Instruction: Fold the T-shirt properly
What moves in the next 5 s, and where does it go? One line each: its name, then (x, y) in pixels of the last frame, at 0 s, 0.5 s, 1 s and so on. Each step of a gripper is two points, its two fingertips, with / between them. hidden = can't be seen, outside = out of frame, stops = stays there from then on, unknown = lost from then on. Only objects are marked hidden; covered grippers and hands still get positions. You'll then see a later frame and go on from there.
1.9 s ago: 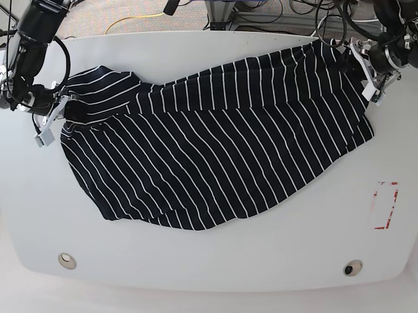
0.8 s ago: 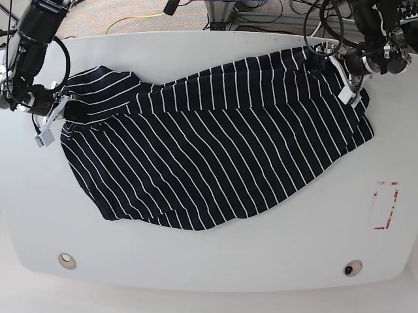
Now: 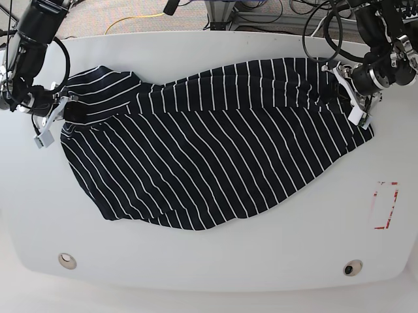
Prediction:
navy striped T-shirt: (214, 141) (231, 164) (253, 233) (235, 266) (212, 233) (210, 195) (212, 161) (218, 154) (221, 196) (204, 225) (191, 248)
robot's left gripper: (326, 104)/(324, 104) (347, 162)/(346, 161) (390, 271)/(389, 271) outside (370, 264)/(369, 264) (342, 182)/(340, 181) (347, 112)/(346, 111) (358, 145)/(357, 145) (364, 226)/(363, 225) (364, 272)/(362, 271) outside
robot's right gripper: (82, 121)/(82, 121) (64, 175)/(64, 175) (47, 282)/(47, 282) (50, 307)/(50, 307) (29, 280)/(29, 280) (59, 187)/(58, 187) (71, 123)/(70, 123) (70, 134)/(70, 134) (38, 220)/(38, 220) (0, 267)/(0, 268) outside

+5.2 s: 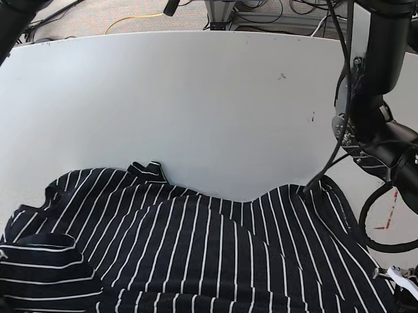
navy striped T-shirt: (188, 253) (223, 255) (221, 262) (177, 265) (179, 266) (188, 260) (102, 226) (39, 209) (64, 227) (141, 232) (135, 233)
robot's left gripper: outside outside outside outside outside outside outside outside outside outside (390, 282)/(388, 281)
robot's right gripper: outside (32, 308)/(32, 308) (8, 309)/(8, 309) outside outside outside outside outside outside outside outside

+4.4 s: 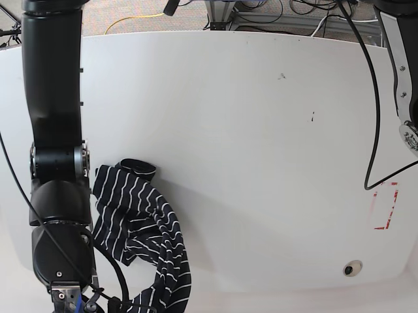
navy striped T-shirt: (142, 232) (136, 233) (131, 233) (129, 233) (127, 233) (127, 233) (127, 233) (127, 233) (137, 224) (176, 205) (204, 194)
robot's left gripper: outside (414, 301)/(413, 300) (330, 224)/(310, 214) (246, 189)/(230, 179) (216, 198)/(200, 194) (209, 195)/(192, 191) (207, 197)/(191, 191) (199, 192)/(198, 192) (226, 192)/(225, 192) (331, 197)/(330, 197) (386, 199)/(386, 199)
robot's right gripper: outside outside outside outside outside outside outside outside outside outside (29, 286)/(29, 286)

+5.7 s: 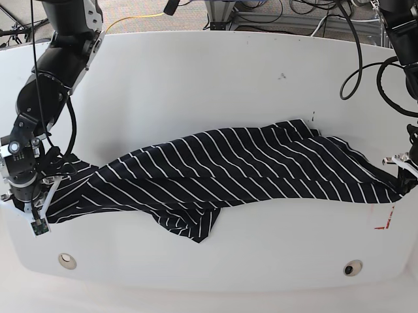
navy striped T-shirt: (221, 177) (230, 231) (225, 216) (218, 180) (217, 153) (216, 146) (213, 142) (213, 142) (213, 142) (212, 137) (211, 130)
robot's left gripper: (402, 191)/(402, 191) outside outside outside (413, 151)/(412, 151) (413, 131)/(412, 131) (412, 128)/(411, 128) stops
robot's right gripper: (35, 216)/(35, 216) (24, 293)/(24, 293) (15, 249)/(14, 250) (37, 173)/(37, 173) (59, 123)/(58, 123) (70, 93)/(70, 93) (86, 98)/(49, 100) (104, 167)/(70, 172) (124, 221)/(95, 218) (144, 193)/(121, 191) (124, 156)/(104, 160)

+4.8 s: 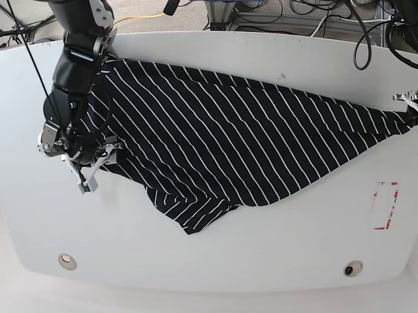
navy striped T-shirt: (212, 134) (209, 125) (209, 125) (209, 125) (209, 129) (209, 142) (205, 196) (259, 268) (223, 254) (217, 197) (218, 162)
robot's left gripper: (410, 128)/(410, 128) (408, 129)/(408, 129) (406, 129)/(405, 128) (406, 128)/(405, 128) (406, 128)/(405, 128) (412, 157)/(412, 157) outside outside outside (411, 218)/(410, 218) (394, 144)/(393, 143)
robot's right gripper: (123, 170)/(102, 172) (123, 147)/(102, 154) (134, 191)/(114, 193) (162, 192)/(144, 192) (175, 194)/(161, 194) (146, 204)/(145, 205) (100, 277)/(99, 277) outside outside (71, 199)/(70, 200) (83, 141)/(82, 141)

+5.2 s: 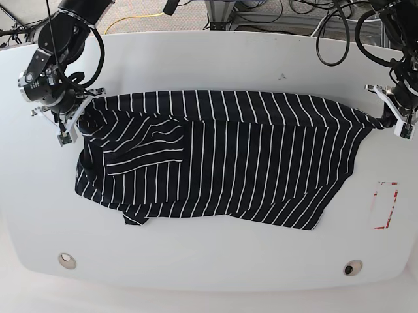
navy striped T-shirt: (217, 153) (219, 146) (222, 139) (224, 136) (224, 136) (223, 136) (219, 119) stops
robot's left gripper: (386, 130)/(385, 130) (385, 125)/(384, 125) (392, 118)/(391, 118) (395, 114)/(395, 114) (396, 115)/(395, 115) (396, 114)/(395, 113) (397, 108)/(397, 108) (395, 104)/(391, 103) (401, 109)/(386, 104) (402, 114)/(387, 109) (417, 134)/(401, 131)
robot's right gripper: (83, 123)/(82, 123) (87, 103)/(86, 104) (114, 83)/(86, 89) (126, 99)/(101, 107) (121, 86)/(111, 88) (108, 70)/(106, 70) (109, 49)/(107, 49) (118, 48)/(91, 52) (90, 106)/(66, 106) (78, 131)/(59, 124) (90, 149)/(73, 141)

